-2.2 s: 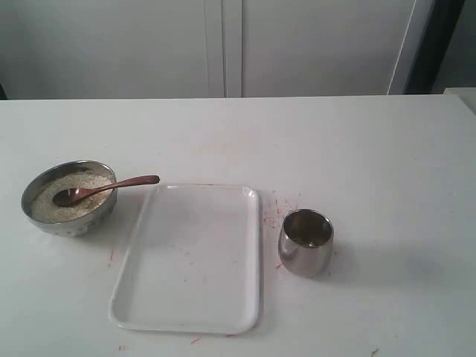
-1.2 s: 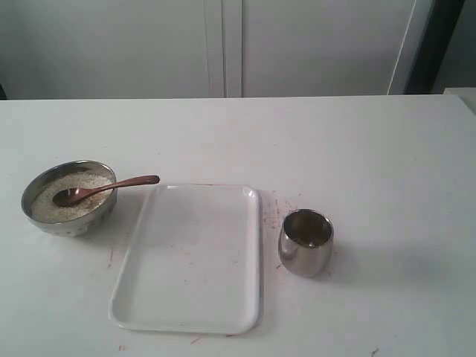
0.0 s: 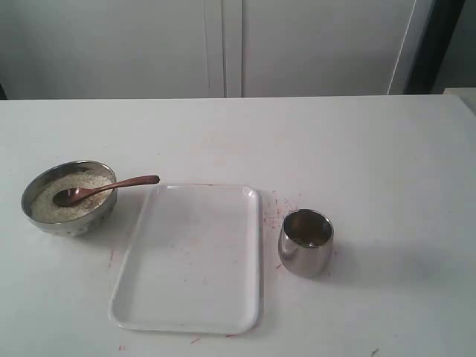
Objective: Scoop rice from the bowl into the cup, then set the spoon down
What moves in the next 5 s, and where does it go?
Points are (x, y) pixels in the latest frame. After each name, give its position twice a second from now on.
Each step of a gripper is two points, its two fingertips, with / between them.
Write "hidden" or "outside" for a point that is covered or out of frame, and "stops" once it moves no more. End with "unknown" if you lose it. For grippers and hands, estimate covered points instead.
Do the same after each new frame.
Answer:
robot's right gripper: outside outside (176, 114)/(176, 114) (141, 152)/(141, 152) (124, 171)/(131, 159) (103, 187)/(110, 162) (108, 180)/(115, 157) (125, 193)/(130, 169) (129, 200)/(136, 175) (132, 203)/(137, 181) (131, 198)/(136, 176)

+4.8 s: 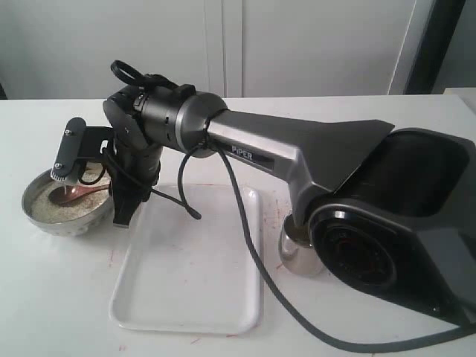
brown wooden spoon: (98, 189) (100, 187) (104, 176) (104, 177) (104, 178) (101, 198) (99, 201) (99, 202) (101, 198) (98, 195) (92, 180)
robot's right gripper: (130, 199)/(136, 177) (133, 194)/(136, 183) (139, 180)/(142, 169) (137, 131)/(132, 118) (138, 151)/(133, 139) (126, 170)/(120, 159) (123, 175)/(119, 163) (124, 182)/(122, 169) (136, 187)/(138, 175) (133, 198)/(135, 186) (121, 185)/(125, 173)

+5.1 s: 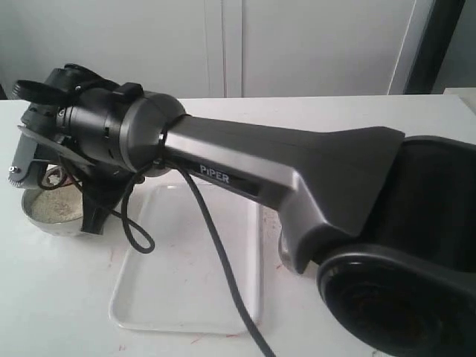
brown wooden spoon: (91, 178) (80, 156) (61, 141) (93, 126) (149, 124) (209, 154) (270, 168) (326, 186) (349, 201) (353, 208) (354, 206)
robot's right gripper: (123, 185)/(127, 172) (113, 175)/(118, 163) (99, 157)/(106, 144) (132, 143)/(139, 130) (194, 140)/(201, 127) (257, 171)/(262, 157) (322, 183)/(328, 169) (395, 211)/(400, 195) (414, 216)/(417, 199) (419, 215)/(419, 198) (421, 213)/(419, 196)

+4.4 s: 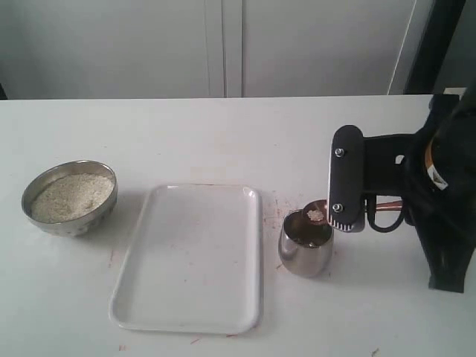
brown wooden spoon: (353, 208) (354, 206) (355, 205) (356, 206) (348, 209) (338, 201) (317, 170) (283, 159) (226, 141) (206, 162) (187, 183)
robot's right gripper: (419, 216)/(419, 198) (420, 216)/(418, 199) (416, 192)/(412, 175) (417, 185)/(411, 169) (409, 178)/(400, 163) (397, 178)/(390, 162) (371, 183)/(375, 167) (308, 206)/(324, 199) (233, 184)/(250, 183) (203, 197)/(219, 200) (185, 217)/(200, 219)

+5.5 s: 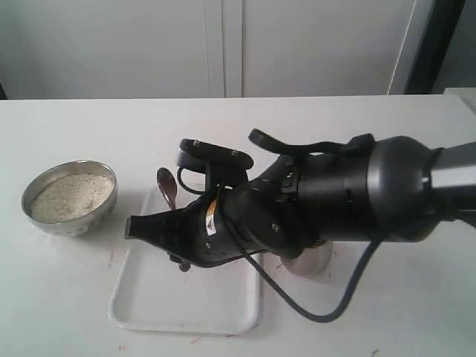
brown wooden spoon: (174, 214) (178, 227) (181, 239) (183, 247) (183, 248) (176, 253) (170, 257) stops
robot's right gripper: (172, 246)/(186, 247) (178, 267)/(191, 268) (179, 270)/(192, 270) (183, 280)/(195, 280) (182, 280)/(195, 279) (177, 280)/(200, 279) (167, 233)/(171, 233) (166, 107)/(166, 107) (368, 50)/(368, 50) outside outside

